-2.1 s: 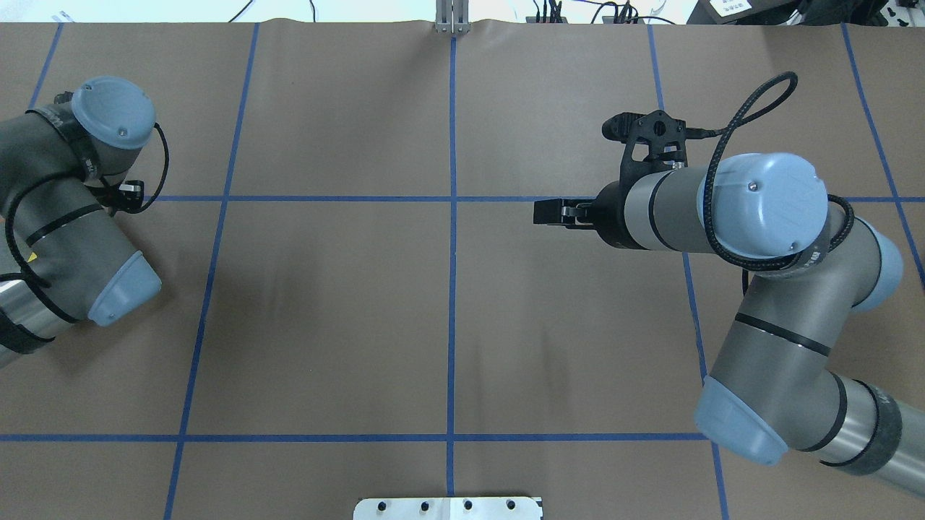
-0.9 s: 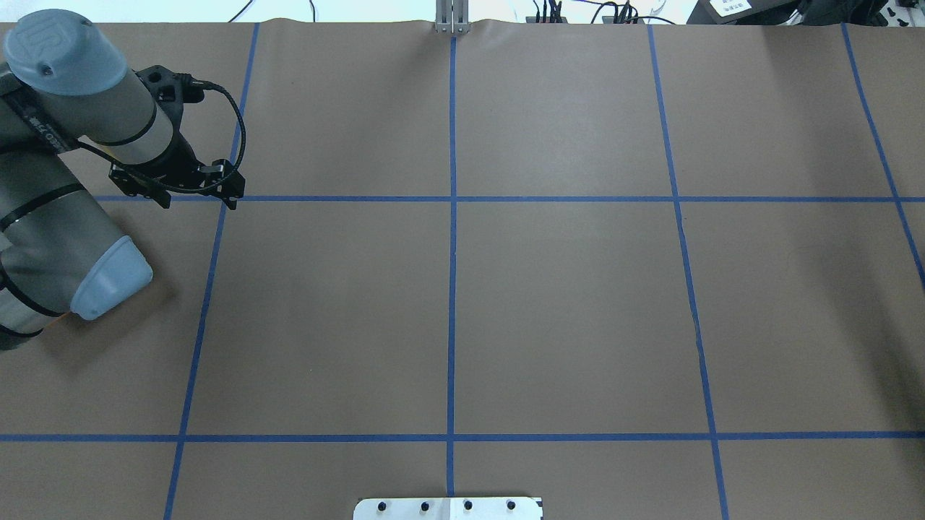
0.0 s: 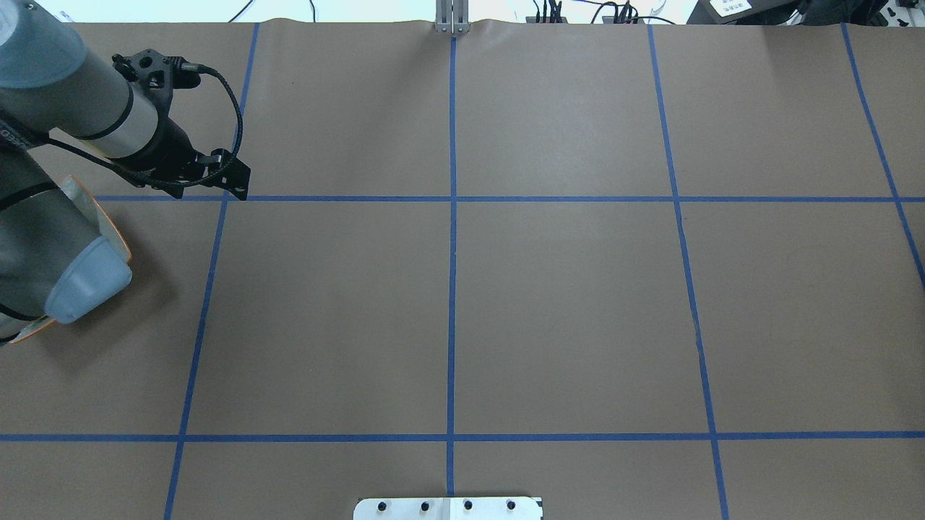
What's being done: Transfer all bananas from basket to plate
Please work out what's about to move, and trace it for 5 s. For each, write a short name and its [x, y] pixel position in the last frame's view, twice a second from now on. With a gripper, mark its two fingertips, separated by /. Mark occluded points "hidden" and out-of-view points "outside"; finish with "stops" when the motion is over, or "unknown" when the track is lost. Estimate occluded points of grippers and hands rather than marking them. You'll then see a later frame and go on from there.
robot's left gripper: [186, 193]/[244, 195] [183, 191]/[242, 192] [182, 189]/[241, 190] [181, 189]/[240, 190] [175, 193]/[234, 193] [170, 194]/[230, 194] [169, 194]/[228, 195] [170, 197]/[229, 197] [178, 195]/[237, 196] [232, 197]/[285, 202] [319, 220]/[371, 220]
robot's right gripper: outside outside outside outside outside outside outside outside outside outside [860, 157]/[881, 158]

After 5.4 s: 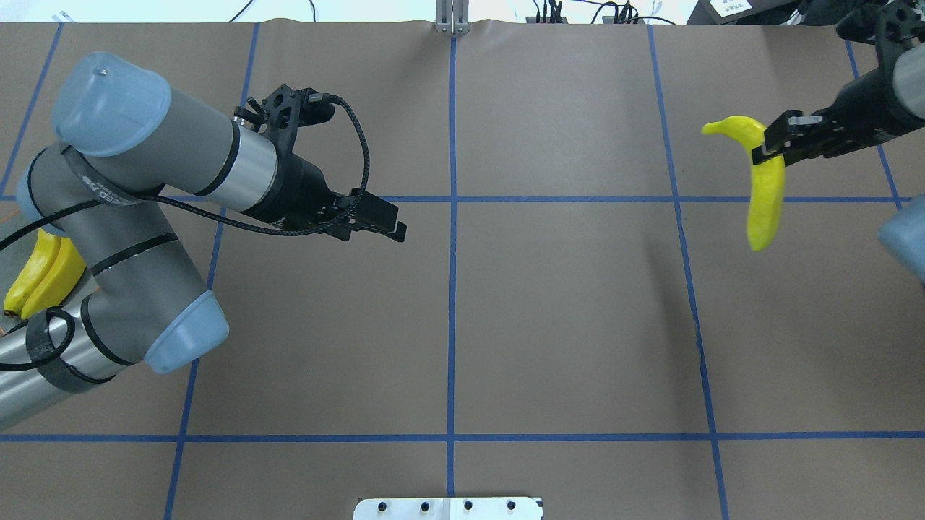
greenish-yellow banana: [760, 178] [631, 210] [560, 230] [530, 242] [501, 253] [494, 251] [490, 249] [473, 243] [402, 227] [252, 188] [124, 184]
robot's left gripper: [351, 233]/[401, 234] [397, 241]/[448, 245] [438, 243]/[487, 250] [452, 254]/[499, 264] [464, 269]/[511, 279] [469, 273]/[516, 284] [481, 279]/[511, 286] [484, 281]/[504, 285] [404, 259]/[424, 261] [251, 218]/[271, 221] [100, 219]/[125, 228]
robot's right gripper: [749, 160]/[771, 163] [609, 186]/[632, 192] [538, 218]/[562, 226] [511, 231]/[536, 239] [497, 227]/[523, 236] [490, 224]/[516, 234] [488, 222]/[513, 232] [483, 202]/[528, 222] [513, 184]/[570, 212] [530, 189]/[586, 216] [538, 188]/[593, 214]

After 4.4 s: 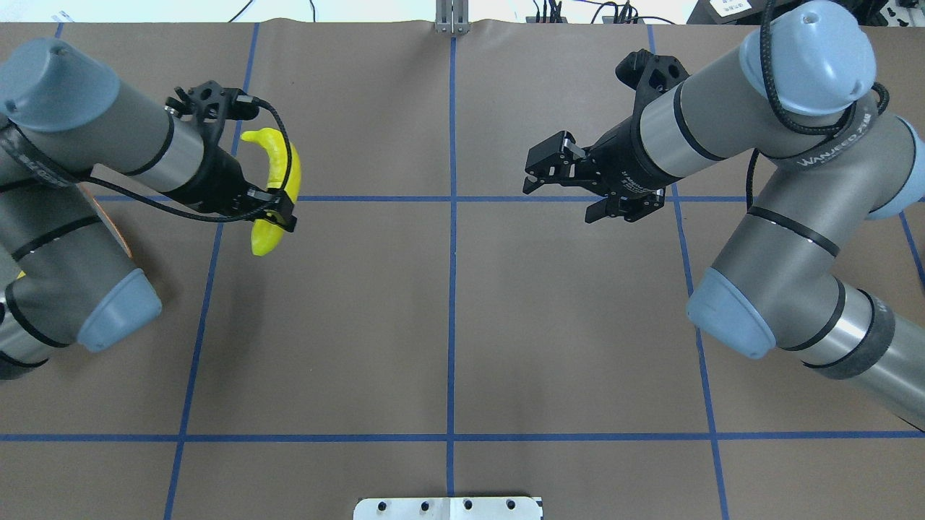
greenish-yellow banana: [277, 189] [149, 185] [84, 210] [68, 251] [69, 260] stops
robot's left gripper: [280, 224]/[300, 227] [127, 216]/[152, 224] [43, 240]/[69, 252] [44, 269]/[67, 283] [24, 282]/[48, 296] [26, 283]/[50, 297] [32, 282]/[56, 296] [31, 282]/[57, 297] [36, 263]/[93, 297] [97, 254]/[155, 286] [135, 255]/[193, 283]
robot's right gripper: [527, 189]/[583, 215] [537, 188]/[592, 214] [543, 190]/[597, 216] [546, 193]/[600, 219] [546, 194]/[600, 219] [544, 194]/[598, 220] [543, 194]/[598, 220] [542, 195]/[596, 220] [543, 193]/[597, 219] [605, 180]/[659, 207] [766, 171]/[824, 186]

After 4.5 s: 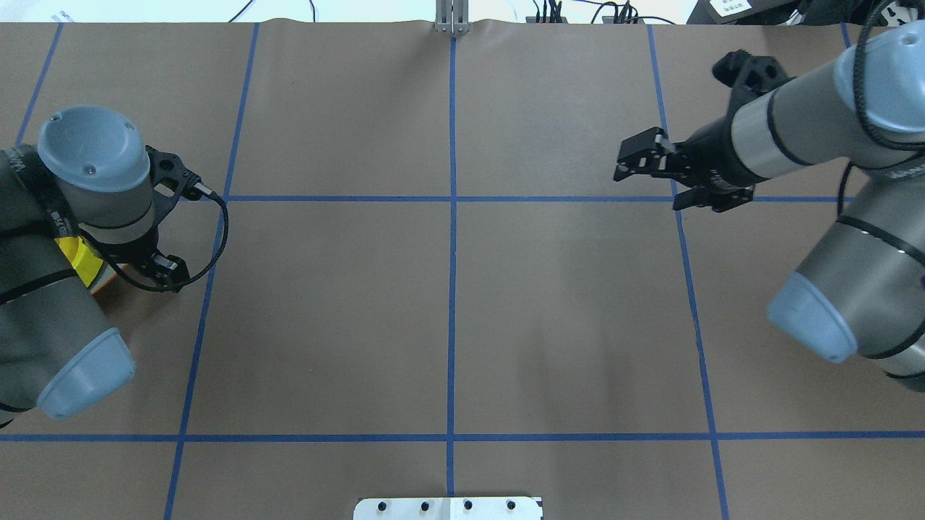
robot's left gripper: [102, 253]/[159, 286] [137, 256]/[195, 283] [134, 230]/[193, 251] [77, 170]/[140, 181] [53, 159]/[116, 169] [50, 160]/[114, 169] [50, 160]/[114, 169] [50, 160]/[114, 169] stops
robot's right gripper: [617, 177]/[670, 204] [781, 172]/[840, 186] outside outside outside outside outside outside outside outside outside

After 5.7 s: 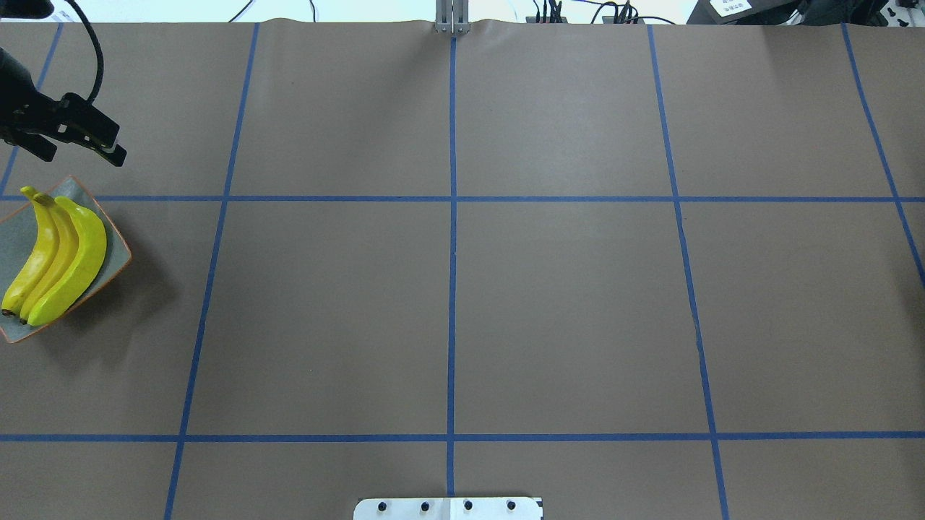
yellow banana with dark tip: hidden hidden hidden [621, 119] [527, 157] [475, 177] [437, 192] [413, 197] [406, 197] [402, 199] [389, 197]
robot's left gripper: [57, 155]/[122, 160] [80, 135]/[145, 136] [159, 120]/[215, 110] [238, 123]/[291, 107] [290, 127]/[343, 105] [329, 140]/[379, 112] [356, 153]/[405, 122] [376, 164]/[426, 130] [390, 176]/[439, 140] [409, 176]/[443, 151] [416, 178]/[439, 162]
robot's right gripper: outside outside [751, 101]/[770, 113] [593, 143]/[615, 153] [493, 186]/[515, 194] [444, 209]/[465, 219] [400, 226]/[422, 236] [381, 219]/[404, 230] [373, 216]/[396, 228] [372, 217]/[395, 228] [382, 211]/[421, 233]

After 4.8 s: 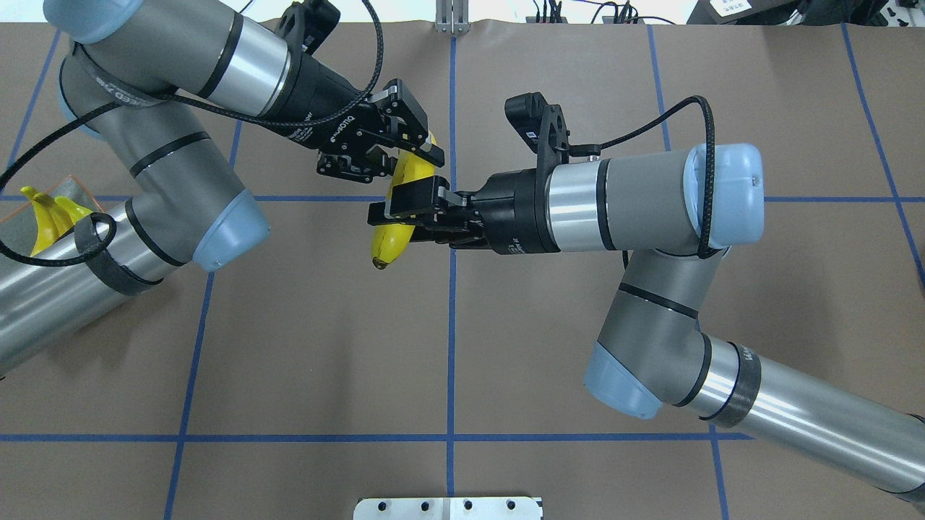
yellow banana with dark tip: [403, 201] [364, 189] [222, 170] [103, 150] hidden hidden hidden [3, 237] [12, 244] [26, 249] [32, 250]
robot's left gripper: [418, 177]/[441, 161] [382, 171]/[404, 155] [235, 152]/[253, 143] [100, 133]/[120, 131] outside/[13, 136] outside outside outside outside/[0, 255] outside/[40, 251] [9, 219]/[73, 247]
robot's right gripper: [373, 215]/[401, 229] [431, 205]/[469, 229] [493, 185]/[526, 210] [525, 162]/[562, 186] [549, 155]/[587, 179] [554, 161]/[593, 184] [548, 165]/[588, 188] [547, 166]/[587, 188] [546, 166]/[586, 188] [541, 166]/[581, 188] [535, 168]/[575, 191]

